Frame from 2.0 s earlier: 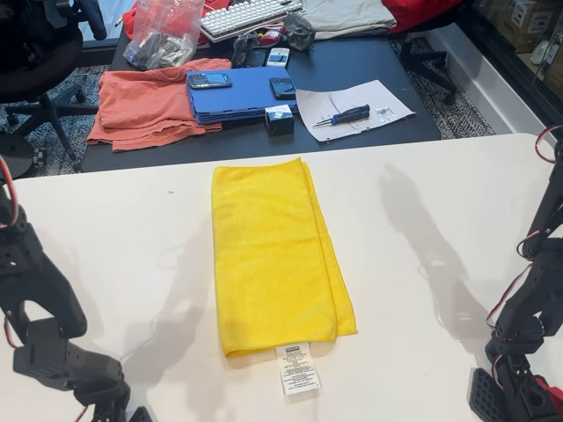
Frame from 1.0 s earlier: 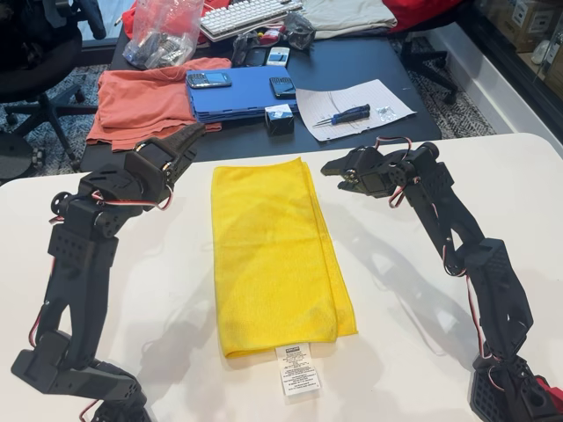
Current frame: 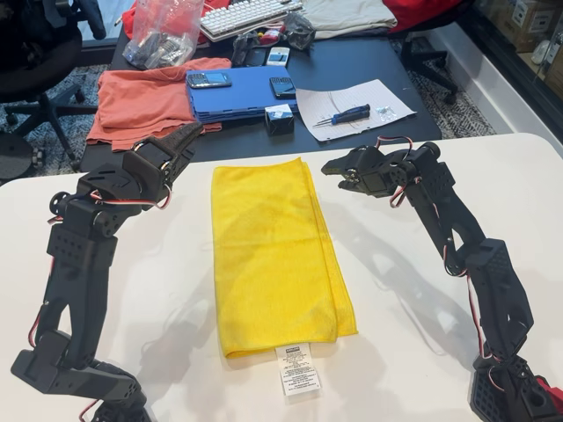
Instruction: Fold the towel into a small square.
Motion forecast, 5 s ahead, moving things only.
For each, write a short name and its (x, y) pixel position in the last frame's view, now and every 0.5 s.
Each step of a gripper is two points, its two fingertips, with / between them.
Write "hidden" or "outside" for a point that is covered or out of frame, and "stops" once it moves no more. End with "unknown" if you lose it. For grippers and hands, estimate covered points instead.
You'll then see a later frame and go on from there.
yellow towel: (275, 259) (275, 259) (275, 259) (275, 259) (275, 259) (275, 259) (275, 259) (275, 259) (276, 259) (282, 276) (291, 305)
left gripper: (201, 125)/(193, 152) (201, 125)/(193, 152) (201, 125)/(193, 152) (207, 140)/(197, 166) (212, 155)/(201, 180) (209, 170)/(197, 194) (194, 184)/(182, 209) (168, 177)/(156, 202) (153, 168)/(141, 194) (144, 167)/(133, 193) (132, 166)/(122, 193)
right gripper: (321, 171)/(338, 186) (322, 170)/(339, 185) (324, 169)/(340, 185) (338, 170)/(354, 186) (353, 171)/(369, 187) (356, 191)/(375, 205) (344, 240)/(366, 249) (331, 297)/(357, 299) (326, 321)/(351, 320) (329, 345)/(349, 345) (334, 388)/(349, 388)

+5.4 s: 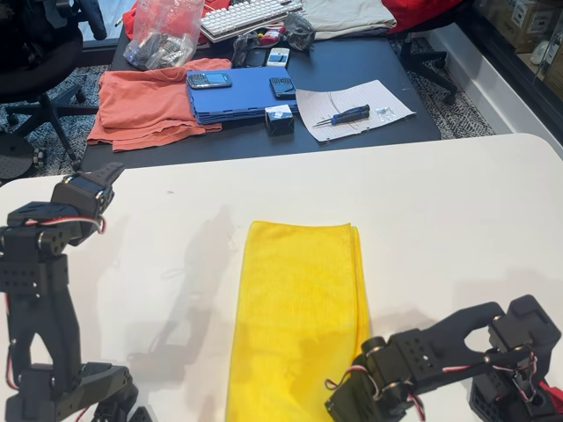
yellow towel: (299, 329) (297, 305) (304, 277) (307, 271) stops
left gripper: (122, 165)/(114, 193) (127, 165)/(117, 193) (129, 164)/(120, 192) (130, 164)/(120, 192) (140, 166)/(129, 193) (183, 189)/(169, 212) (248, 225)/(229, 242) (312, 262)/(289, 273) (322, 273)/(297, 281) (323, 311)/(297, 309) (325, 301)/(308, 299)
right gripper: (339, 420)/(349, 420) (341, 298)/(350, 300) (338, 230)/(345, 234) (345, 222)/(351, 225) (332, 196)/(351, 214) (362, 171)/(384, 197) (421, 146)/(438, 177) (479, 121)/(493, 157) stops

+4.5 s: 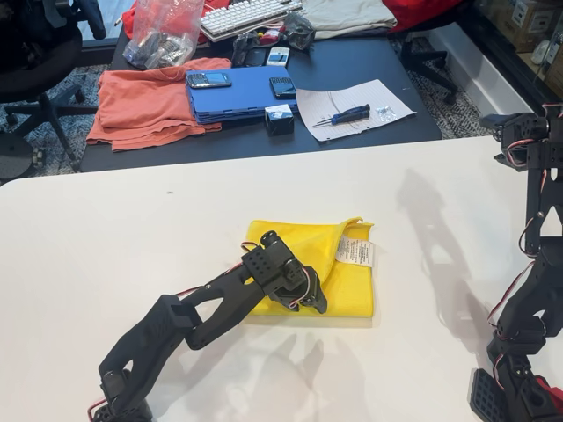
left gripper: (323, 311)/(297, 309) (325, 301)/(308, 299) (325, 288)/(314, 286) (311, 261)/(304, 263) (296, 229)/(291, 234) (283, 221)/(279, 225) (275, 208)/(265, 217) (268, 195)/(251, 209) (284, 191)/(273, 207) (302, 219)/(292, 233) (289, 221)/(283, 231)

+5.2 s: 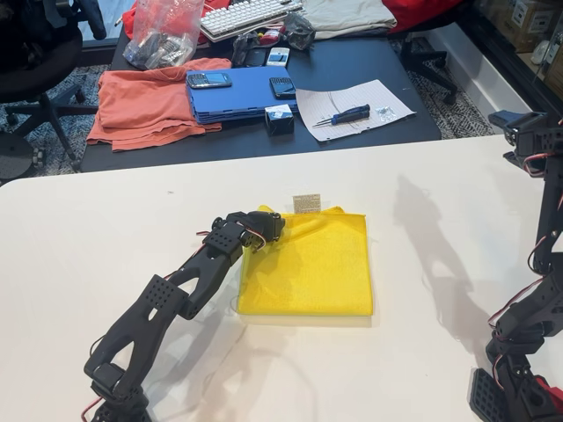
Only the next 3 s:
left gripper: (284, 222)/(279, 230) (266, 222)/(261, 230) (233, 173)/(220, 184) (194, 136)/(183, 156) (178, 124)/(165, 150) (241, 150)/(223, 171) (251, 157)/(234, 176)
right gripper: (489, 118)/(503, 156) (493, 116)/(507, 155) (457, 140)/(474, 177) (416, 147)/(439, 180) (377, 170)/(406, 197) (357, 195)/(390, 217) (361, 193)/(393, 215)

